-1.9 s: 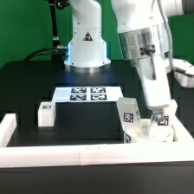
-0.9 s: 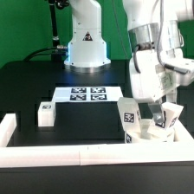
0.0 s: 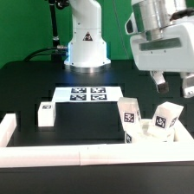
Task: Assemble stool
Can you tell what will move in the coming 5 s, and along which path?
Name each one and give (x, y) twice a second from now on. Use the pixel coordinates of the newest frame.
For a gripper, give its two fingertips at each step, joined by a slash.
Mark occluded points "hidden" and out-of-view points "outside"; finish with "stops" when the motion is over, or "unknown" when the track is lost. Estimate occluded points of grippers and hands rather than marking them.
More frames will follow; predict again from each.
white tagged stool leg: (165, 121) (165, 121) (165, 121) (165, 121) (165, 121) (166, 121) (166, 122) (163, 122) (161, 122) (162, 122) (163, 122)
white tagged stool leg: (130, 115) (130, 115) (130, 115) (130, 115) (130, 115) (131, 116) (132, 116) (132, 116) (133, 116) stops
gripper: (165, 92)/(186, 96) (159, 94)/outside (156, 95)/(192, 93) (157, 98)/(186, 93) (152, 113)/(175, 106) (152, 119)/(176, 112) (156, 116)/(173, 114) (155, 116)/(173, 118) (158, 115)/(174, 119) (162, 114)/(170, 120) (172, 116)/(169, 120)

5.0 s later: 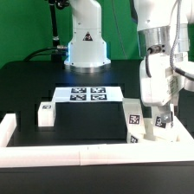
white tagged stool leg: (163, 122) (159, 121) (159, 120) (158, 121) (158, 121) (158, 121) (158, 121) (158, 121) (159, 121) (159, 121) (161, 122)
white tagged stool leg: (134, 117) (132, 118) (132, 118) (132, 118) (132, 118) (132, 118) (132, 118) (132, 118) (131, 117) (130, 117) (131, 115)
gripper: (172, 116)/(169, 120) (173, 114)/(169, 122) (167, 102)/(183, 110) (162, 101)/(190, 106) (160, 98)/outside (152, 103)/(188, 99) (158, 106)/(178, 97) (154, 108)/(166, 98) (155, 121)/(169, 111) (156, 118)/(168, 114) (154, 119)/(171, 118)

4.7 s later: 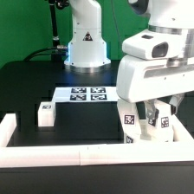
white tagged stool leg: (159, 121) (162, 122) (164, 122) (166, 122) (167, 122) (169, 122) (170, 122) (172, 122) stops
white tagged stool leg: (129, 117) (132, 115) (132, 116) (132, 117) (133, 117) (133, 118) (134, 119) (136, 121) stops
gripper: (155, 117)/(169, 114) (155, 118)/(173, 119) (157, 116)/(175, 119) (157, 116)/(172, 121) (161, 114)/(165, 119) (165, 114)/(162, 119) (176, 115)/(167, 119) (179, 112)/(168, 119) (177, 101)/(184, 105) (168, 101)/outside (163, 102)/outside

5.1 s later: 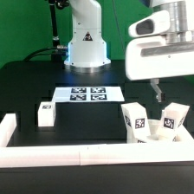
white tagged stool leg: (172, 122) (172, 122) (172, 122) (172, 122) (170, 122) (164, 124) (150, 125) (144, 124) (140, 123) stops
white tagged stool leg: (136, 121) (136, 121) (136, 121) (136, 120) (135, 116) (134, 112) (139, 110) (143, 109) (146, 108) stops
gripper: (164, 102)/outside (176, 98)/outside (165, 112)/(186, 104) (165, 121)/(184, 112) (166, 119)/(181, 114) (157, 118)/(174, 117) (142, 118)/(160, 121) (134, 116)/(148, 122) (130, 114)/(144, 122) (115, 90)/(139, 97) (111, 89)/(134, 95)

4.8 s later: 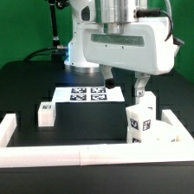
gripper: (111, 88)/(135, 95) (107, 89)/(132, 96) (63, 90)/(93, 93) (56, 98)/(89, 98) (32, 109)/(65, 108) (29, 108)/(61, 105) (32, 105)/(62, 103) (35, 113)/(63, 111) (34, 116)/(61, 114) (40, 115)/(54, 114) (40, 115)/(54, 114)

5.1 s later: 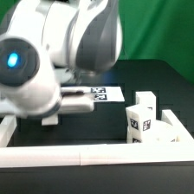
white tagged stool leg: (50, 112) (58, 99) (81, 79) (113, 77) (145, 75) (158, 79) (160, 86) (164, 95) (170, 104) (172, 110) (172, 111)
gripper: (42, 111)/(57, 110) (50, 97)/(66, 97) (71, 75)/(88, 75) (80, 66)/(98, 66) (136, 56)/(155, 55) (152, 62)/(171, 60) (151, 72)/(171, 71) (159, 77)/(178, 76) (162, 89)/(181, 89) (165, 95)/(184, 95) (165, 96)/(184, 95)

